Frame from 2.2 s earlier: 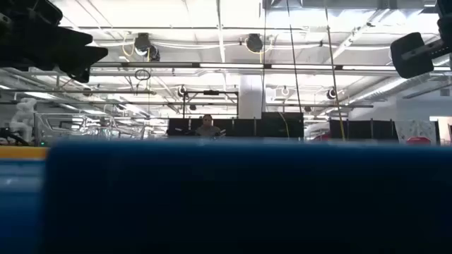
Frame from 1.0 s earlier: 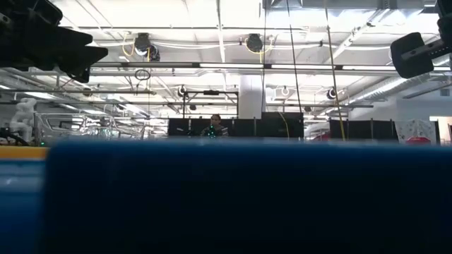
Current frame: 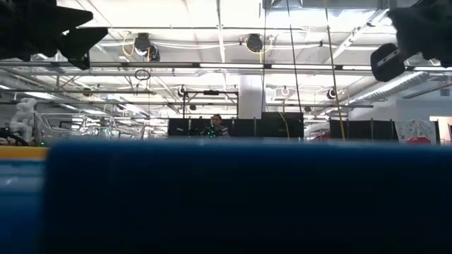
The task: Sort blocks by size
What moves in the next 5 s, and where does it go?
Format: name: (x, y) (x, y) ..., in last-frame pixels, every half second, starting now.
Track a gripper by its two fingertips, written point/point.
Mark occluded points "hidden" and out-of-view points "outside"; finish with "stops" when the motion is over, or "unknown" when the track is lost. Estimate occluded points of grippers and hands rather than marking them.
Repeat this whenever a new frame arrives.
robot's left gripper: (109, 31)/(94, 18) (117, 53)/(111, 45) (128, 85)/(128, 80) (129, 103)/(123, 100) (104, 133)/(95, 130) (85, 140)/(70, 136) (76, 161)/(47, 165) (70, 163)/(59, 164) (113, 132)/(109, 133) (108, 95)/(109, 97) (99, 104)/(105, 107)
robot's right gripper: (383, 16)/(383, 16) (349, 55)/(349, 55) (336, 70)/(334, 76) (329, 64)/(330, 74) (328, 80)/(329, 88) (325, 78)/(326, 85) (322, 73)/(323, 80) (323, 88)/(326, 95) (323, 89)/(325, 97) (326, 82)/(326, 92) (312, 72)/(314, 77)

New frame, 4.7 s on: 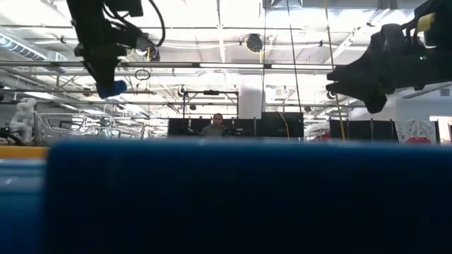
small blue block: (112, 89) (112, 106) (108, 119) hidden hidden hidden hidden hidden hidden hidden hidden
robot's left gripper: (106, 93)/(110, 95) (102, 112)/(109, 114) (101, 122)/(108, 124) (97, 126)/(109, 130) (140, 109)/(150, 108) (163, 125)/(174, 123) (166, 146)/(177, 146) (161, 158)/(172, 160) (163, 159)/(170, 160) (158, 140)/(164, 141) (147, 111)/(153, 112)
robot's right gripper: (325, 78)/(325, 86) (303, 77)/(306, 80) (292, 88)/(294, 92) (291, 91)/(294, 95) (291, 91)/(293, 95) (289, 85)/(291, 90) (289, 85)/(291, 89) stops

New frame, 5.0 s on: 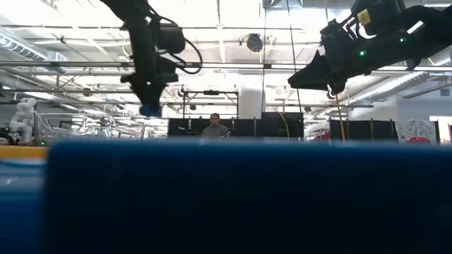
small blue block: (150, 110) (119, 107) (100, 121) hidden hidden hidden hidden hidden hidden hidden hidden
robot's left gripper: (147, 111)/(153, 112) (115, 108)/(122, 110) (92, 126)/(100, 129) (88, 127)/(101, 130) (93, 107)/(106, 105) (92, 98)/(97, 91) (69, 105)/(85, 99) (44, 118)/(68, 119) (38, 129)/(63, 135) (24, 150)/(49, 157) (67, 153)/(86, 152)
robot's right gripper: (287, 82)/(290, 86) (287, 83)/(290, 86) (287, 83)/(290, 86) (286, 80)/(289, 84) (286, 80)/(289, 85) (286, 80)/(289, 84) (287, 81)/(290, 86) (288, 88)/(291, 91) (291, 94)/(294, 97) (290, 90)/(293, 94) (290, 90)/(293, 94)

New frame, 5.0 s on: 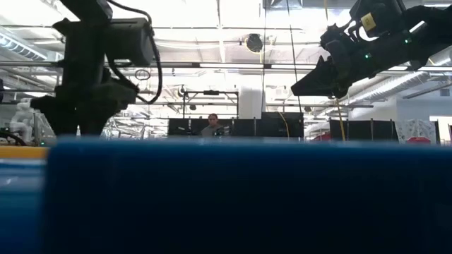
small yellow block: hidden hidden hidden hidden hidden (102, 113) (100, 99) (96, 113) hidden hidden hidden
robot's left gripper: (67, 153)/(86, 152) (96, 139)/(97, 139) (92, 134)/(76, 138) (84, 155)/(62, 160) (77, 159)/(64, 163) (97, 126)/(91, 129) (95, 95)/(96, 98) (96, 118)/(101, 121) (91, 121)/(100, 126) (91, 107)/(96, 111) (90, 97)/(92, 97)

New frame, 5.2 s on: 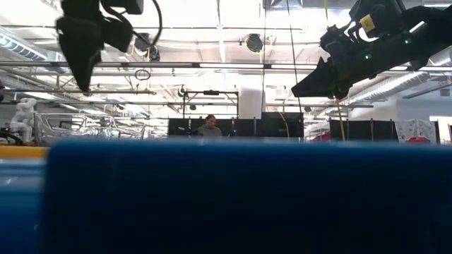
red block: hidden hidden hidden hidden hidden hidden (32, 131) (6, 145) hidden hidden hidden
robot's left gripper: (83, 92)/(80, 89) (43, 111)/(31, 110) (21, 139)/(4, 142) (25, 142)/(9, 145) (51, 137)/(40, 141) (36, 143)/(25, 146) (51, 153)/(45, 157) (86, 132)/(86, 134) (16, 122)/(14, 125) outside/(10, 127) outside

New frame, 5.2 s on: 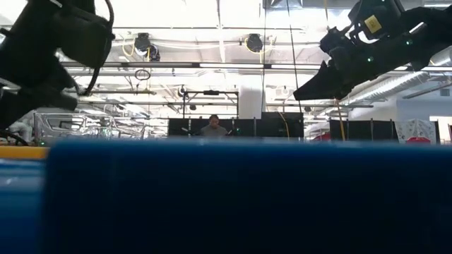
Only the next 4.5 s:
red block: hidden hidden (54, 144) (59, 145) (73, 140) (93, 120) (110, 98) (109, 104) hidden hidden
robot's left gripper: outside outside (40, 145)/(65, 147) (49, 148)/(70, 151) (56, 160)/(69, 163) (89, 127)/(99, 129) (110, 97)/(118, 100) (103, 117)/(111, 120) (103, 122)/(116, 126) (135, 108)/(144, 109)

